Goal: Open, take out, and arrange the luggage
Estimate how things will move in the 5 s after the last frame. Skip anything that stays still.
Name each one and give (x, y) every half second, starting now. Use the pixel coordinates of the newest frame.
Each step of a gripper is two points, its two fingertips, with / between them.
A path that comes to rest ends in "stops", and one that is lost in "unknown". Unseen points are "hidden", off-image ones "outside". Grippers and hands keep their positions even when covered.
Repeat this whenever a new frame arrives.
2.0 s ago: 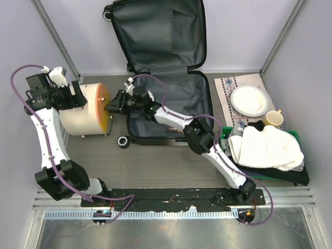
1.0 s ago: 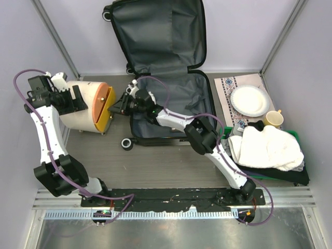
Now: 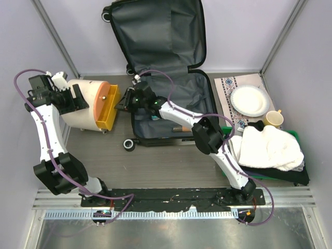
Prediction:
pink and teal bottle: (154, 106) (154, 106) (154, 106) (153, 107) (150, 102) (141, 93) (124, 95) (115, 96) (113, 98) (111, 100) (110, 104)
robot's right gripper: (115, 107)/(118, 108) (121, 104)/(128, 106) (147, 90)/(158, 91) (148, 106)/(158, 106) (150, 106)/(154, 106) (133, 85)/(137, 88) (110, 91)/(115, 94) (115, 92)/(120, 96) (112, 95)/(117, 99) (108, 93)/(116, 99) (117, 97)/(118, 98)

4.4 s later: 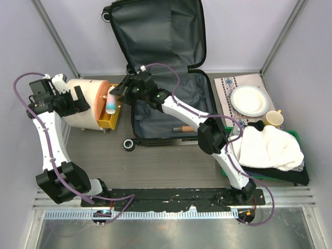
cream cylindrical drawer cabinet: (88, 104) (88, 104) (88, 104) (88, 104) (87, 104) (87, 104) (86, 104) (85, 104) (84, 104) (81, 104) (80, 104)
yellow drawer: (110, 106) (110, 106) (110, 106) (106, 106) (103, 105) (103, 105) (103, 105) (102, 105) (101, 105) stops
pink and teal bottle: (111, 100) (110, 103) (110, 106) (104, 107) hidden hidden hidden hidden hidden hidden hidden
robot's left gripper: (71, 112)/(89, 107) (71, 112)/(89, 107) (72, 113)/(89, 108) (75, 115)/(91, 110) (76, 115)/(92, 110) (91, 90)/(106, 102) (116, 97)/(117, 111) (117, 107)/(115, 119) (111, 105)/(111, 116) (108, 104)/(108, 115) (107, 108)/(107, 117)
robot's right gripper: (109, 93)/(117, 100) (115, 95)/(117, 97) (118, 98)/(118, 98) (109, 103)/(109, 103) (103, 103)/(104, 104) (123, 82)/(131, 84) (174, 57)/(181, 60) (189, 59)/(197, 63) (189, 63)/(197, 67) (189, 64)/(197, 68) (189, 66)/(197, 70)

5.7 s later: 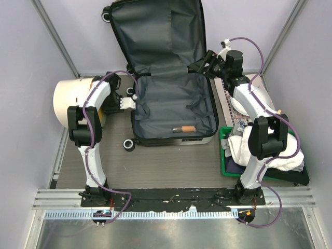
robot's left gripper: (109, 111)/(109, 116) (109, 108)/(109, 116) (108, 108)/(108, 114) (109, 108)/(108, 115) (109, 109)/(108, 116) (112, 104)/(112, 113) (112, 101)/(112, 110) (111, 107)/(110, 115) (108, 111)/(107, 117) (110, 112)/(109, 115) (117, 112)/(117, 114)
robot's right gripper: (190, 66)/(198, 70) (190, 66)/(198, 70) (190, 66)/(198, 70) (191, 65)/(198, 70) (191, 66)/(198, 70) (192, 86)/(201, 86) (208, 89)/(211, 89) stops

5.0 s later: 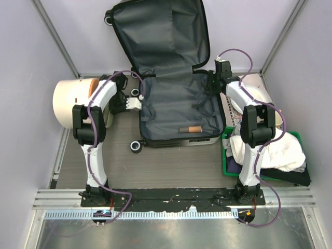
tan foundation bottle: (190, 130) (190, 130) (190, 130) (190, 130) (190, 130) hidden (190, 90) (174, 78) (158, 77) (156, 76) (151, 80)
robot's left gripper: (116, 112)/(116, 114) (123, 106)/(123, 116) (125, 87)/(129, 99) (141, 93)/(148, 102) (145, 92)/(152, 100) (144, 95)/(151, 102) (138, 85)/(148, 90) (149, 75)/(157, 74) (155, 77)/(159, 74) (156, 76)/(159, 74) (152, 78)/(154, 78)
robot's right gripper: (206, 88)/(212, 89) (198, 89)/(208, 90) (195, 114)/(201, 107) (199, 137)/(200, 129) (194, 133)/(194, 124) (193, 133)/(194, 128) (189, 100)/(192, 96) (168, 76)/(171, 74) (155, 82)/(158, 80) (152, 82)/(155, 80) (150, 84)/(155, 81)

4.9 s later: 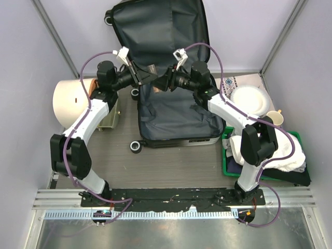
grey-green drawer: (109, 110) (109, 110) (109, 110) (109, 108) (108, 107) (108, 105) (108, 105) (106, 105) (103, 106) stops
tan foundation bottle: (154, 78) (126, 98) (109, 110) (107, 113) (108, 111) (106, 107) (106, 107) hidden hidden hidden hidden
robot's left gripper: (154, 77)/(156, 76) (125, 99)/(129, 98) (104, 107)/(109, 107) (104, 111)/(109, 112) (104, 109)/(112, 109) (109, 100)/(115, 101) (122, 98)/(124, 99) (114, 104)/(115, 104) (105, 105)/(107, 106) (102, 106)/(105, 107) (115, 99)/(120, 102)
robot's right gripper: (150, 84)/(154, 82) (162, 79)/(170, 75) (164, 84)/(172, 79) (165, 85)/(173, 80) (166, 85)/(174, 80) (166, 85)/(174, 80) (166, 85)/(174, 80) (166, 85)/(175, 80) (167, 84)/(176, 79) (169, 83)/(177, 79) (172, 84)/(181, 80)

